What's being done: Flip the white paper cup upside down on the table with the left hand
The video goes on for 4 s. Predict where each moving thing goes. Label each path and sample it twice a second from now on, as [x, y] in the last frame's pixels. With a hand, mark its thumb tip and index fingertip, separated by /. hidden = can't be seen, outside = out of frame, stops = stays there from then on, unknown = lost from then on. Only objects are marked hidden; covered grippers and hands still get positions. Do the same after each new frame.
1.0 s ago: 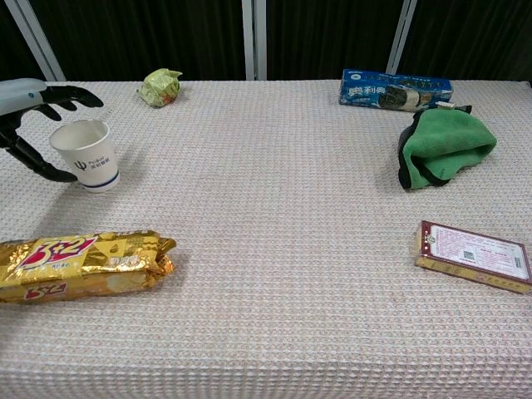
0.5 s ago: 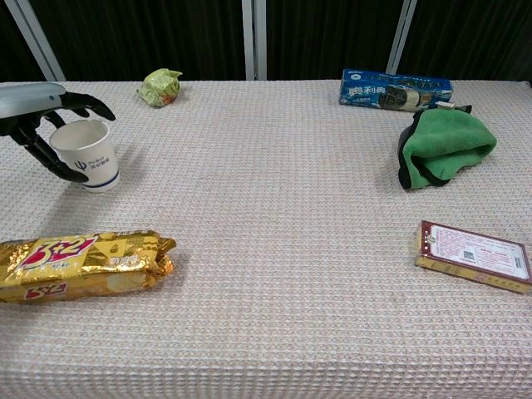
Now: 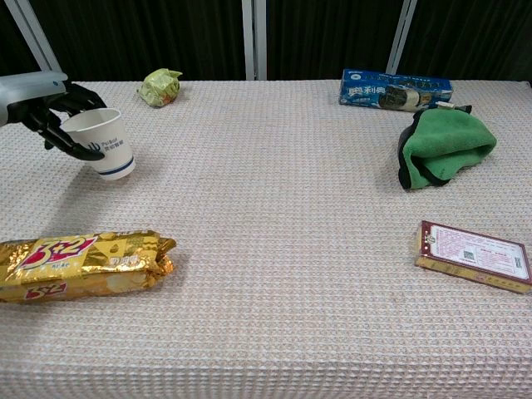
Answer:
white paper cup: [101, 144] [131, 138] [111, 150] [106, 152] [106, 152] [118, 144] [122, 121] [101, 141] [101, 141]
left robot hand: [103, 155]/[108, 112] [132, 148]/[121, 111] [96, 156]/[108, 106] [105, 169]/[136, 117] [113, 177]/[138, 138] [134, 163]/[142, 124] [142, 126]/[121, 88] [114, 152]/[118, 119] [55, 121]/[58, 62]

